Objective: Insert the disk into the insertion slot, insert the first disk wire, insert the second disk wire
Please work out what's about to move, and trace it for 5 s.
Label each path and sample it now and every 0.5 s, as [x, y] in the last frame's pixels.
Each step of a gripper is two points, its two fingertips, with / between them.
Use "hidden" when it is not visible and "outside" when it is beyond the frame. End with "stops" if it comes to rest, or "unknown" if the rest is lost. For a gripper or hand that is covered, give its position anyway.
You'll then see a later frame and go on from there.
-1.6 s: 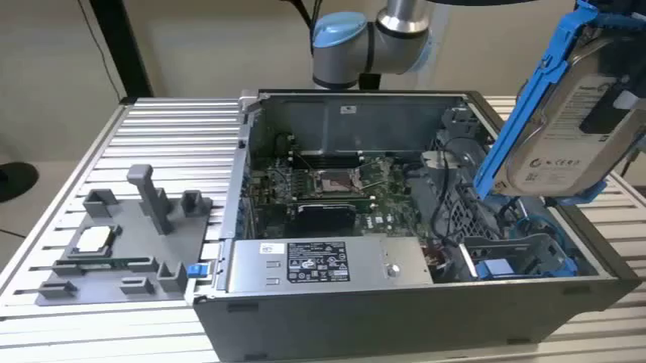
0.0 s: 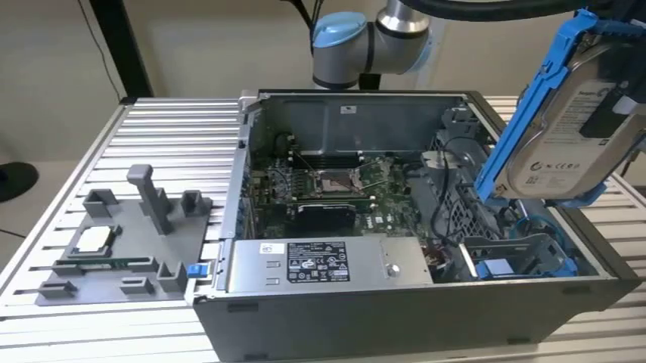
hard disk in blue caddy: [587, 119] [586, 125] [585, 130] [584, 133] [581, 137] [579, 141] [576, 145] [573, 150] [571, 154] [568, 160] [565, 166]
gripper: [580, 125]/[580, 125] [583, 128]/[583, 128] [583, 132]/[583, 132] [583, 136]/[583, 136] [581, 139]/[581, 139] [579, 143]/[579, 143] [577, 147]/[577, 147] [575, 150]/[575, 150] [573, 154]/[573, 154] [569, 159]/[569, 159] [565, 165]/[565, 165]

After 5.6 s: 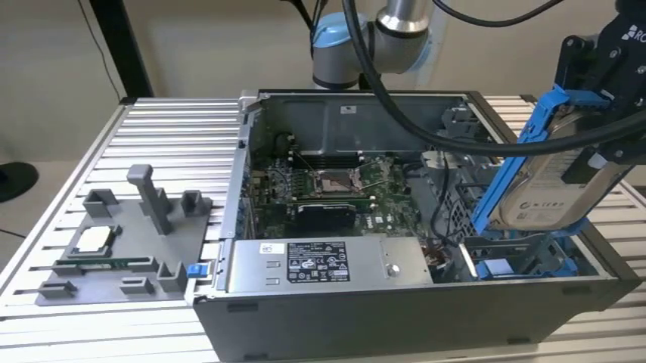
hard disk in blue caddy: [561, 172] [561, 174] [560, 175] [560, 176] [559, 177] [559, 178] [559, 178] [558, 178] [557, 180] stops
gripper: [563, 170]/[563, 170] [562, 171]/[562, 171] [562, 174]/[562, 174] [561, 175]/[561, 175] [561, 175]/[561, 175] [561, 176]/[561, 176] [561, 176]/[561, 176] [560, 176]/[560, 176] [556, 177]/[556, 177] [556, 181]/[556, 181] [555, 184]/[555, 184]

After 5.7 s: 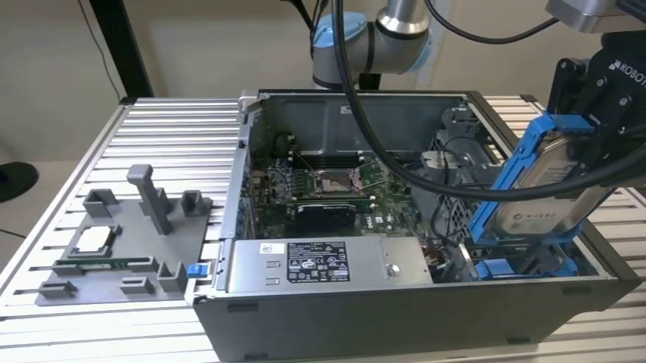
hard disk in blue caddy: [552, 187] [552, 188] [553, 191] [554, 191] [553, 193] [551, 198] [548, 202] [546, 206] [543, 211] [539, 217] [535, 223]
gripper: [555, 185]/[555, 185] [555, 186]/[555, 186] [556, 188]/[556, 188] [556, 188]/[556, 188] [557, 190]/[557, 190] [553, 196]/[553, 196] [549, 200]/[549, 200] [547, 203]/[547, 203] [545, 207]/[545, 207] [541, 212]/[541, 212] [537, 217]/[537, 217]

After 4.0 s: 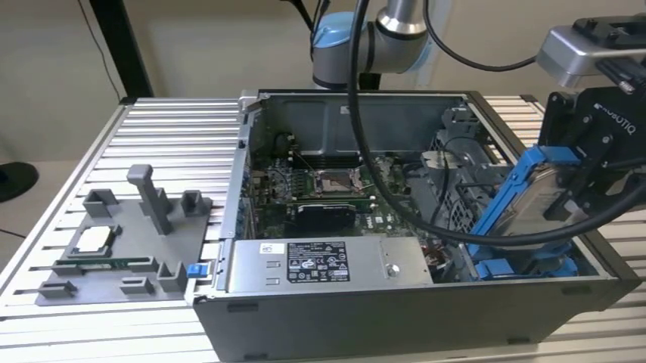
hard disk in blue caddy: [543, 211] [539, 217] [535, 223] [532, 227] [531, 228] [521, 244] [505, 268] [498, 279] [496, 280] stops
gripper: [545, 207]/[545, 207] [541, 212]/[541, 212] [537, 217]/[537, 217] [533, 222]/[533, 222] [533, 222]/[533, 222] [533, 222]/[533, 222] [521, 184]/[562, 250] stops

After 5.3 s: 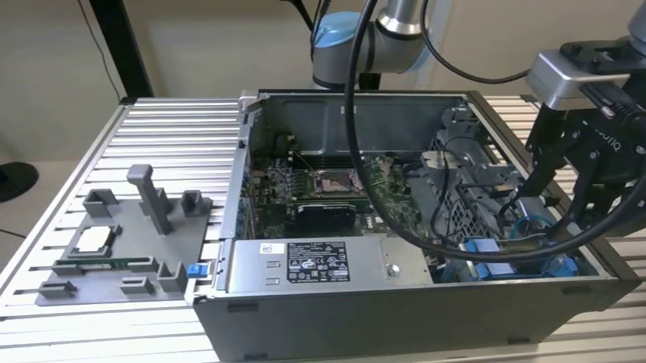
gripper: [525, 179]/[568, 245] [526, 176]/[569, 242] [526, 176]/[569, 242] [525, 176]/[568, 242] [523, 175]/[566, 241] [520, 175]/[562, 240] [515, 174]/[556, 239] [510, 174]/[550, 239] [507, 174]/[546, 239] [505, 174]/[544, 239] [502, 174]/[540, 239]

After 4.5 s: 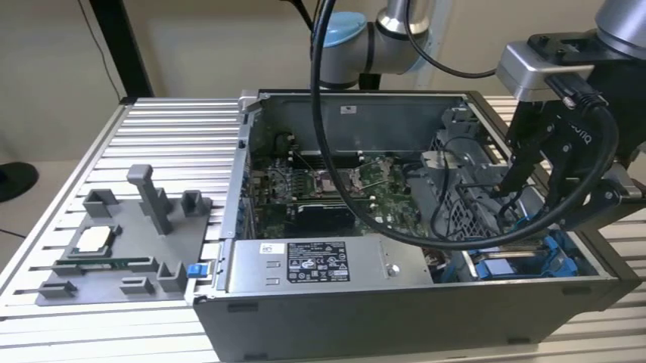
gripper: [505, 174]/[544, 239] [502, 174]/[540, 239] [501, 174]/[540, 239] [501, 174]/[539, 239] [498, 168]/[533, 233] [500, 165]/[534, 229] [495, 160]/[527, 221] [492, 156]/[522, 217] stops

